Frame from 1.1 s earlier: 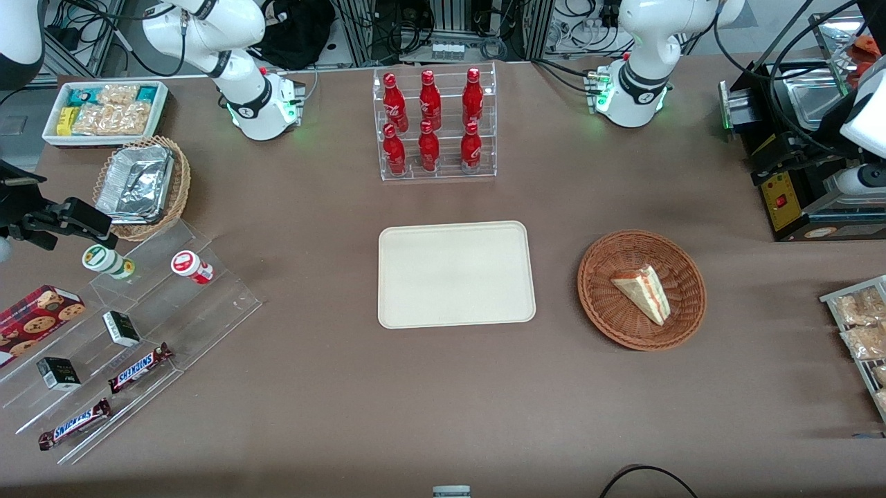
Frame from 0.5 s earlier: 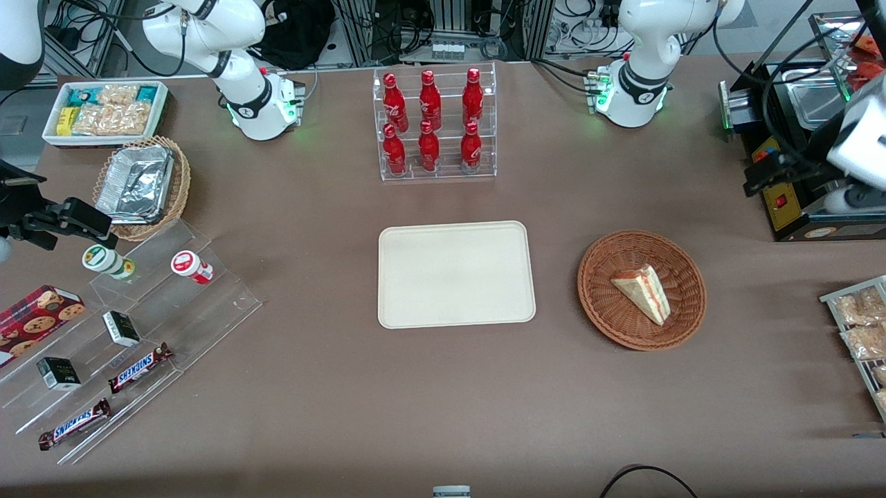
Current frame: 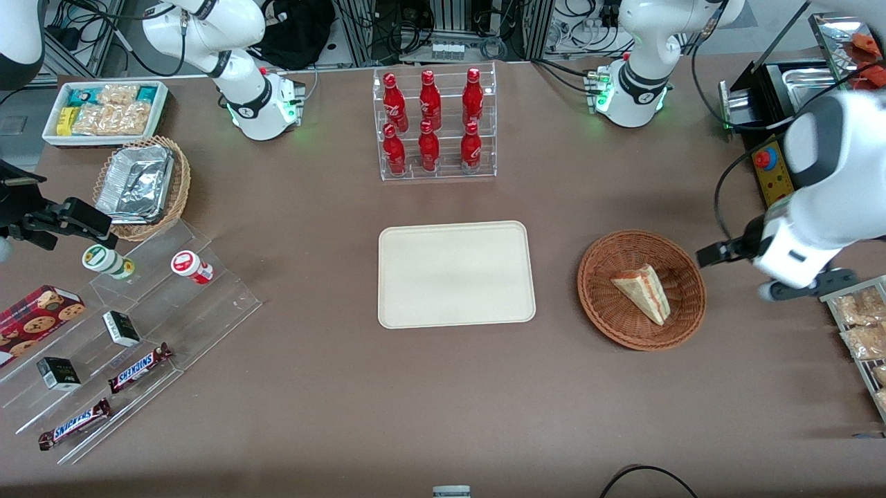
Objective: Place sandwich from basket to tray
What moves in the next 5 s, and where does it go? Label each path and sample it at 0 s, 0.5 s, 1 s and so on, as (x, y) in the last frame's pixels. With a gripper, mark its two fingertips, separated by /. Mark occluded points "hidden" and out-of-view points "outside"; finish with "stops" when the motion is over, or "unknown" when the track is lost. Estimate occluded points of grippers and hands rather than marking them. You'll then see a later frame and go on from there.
triangular sandwich: (644, 293) (644, 293) (644, 293) (647, 294) (649, 286) (606, 261) (526, 259) (491, 266) (461, 271) stops
gripper: (703, 261)/(749, 251) (651, 289)/(682, 268) (635, 287)/(661, 264) (634, 289)/(650, 276) (667, 274)/(674, 268) (595, 236)/(601, 234) (510, 235)/(517, 235) (471, 249)/(477, 248) (456, 252)/(462, 252) (450, 252)/(466, 251) (471, 237)/(512, 228)

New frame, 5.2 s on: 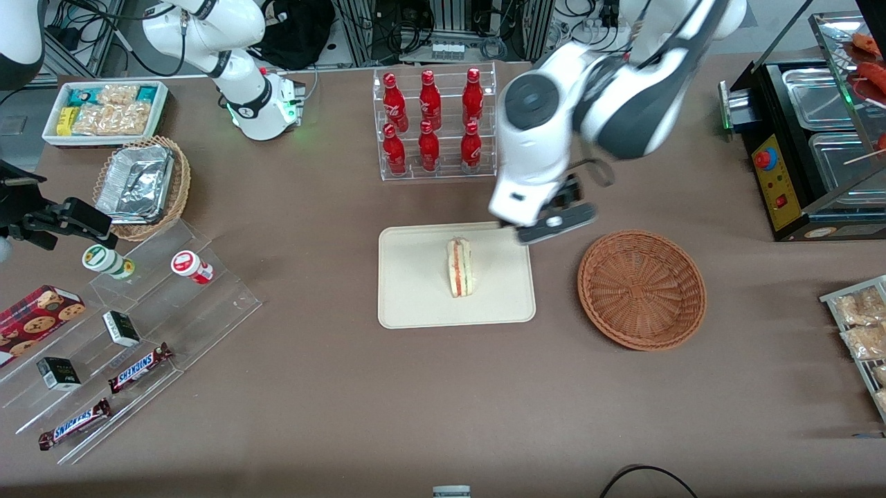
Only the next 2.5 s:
gripper: (514, 227)/(558, 211) (600, 211)/(647, 189) (689, 193)/(742, 174) (691, 176)/(746, 162) (752, 169)/(811, 159) (749, 188)/(808, 182)

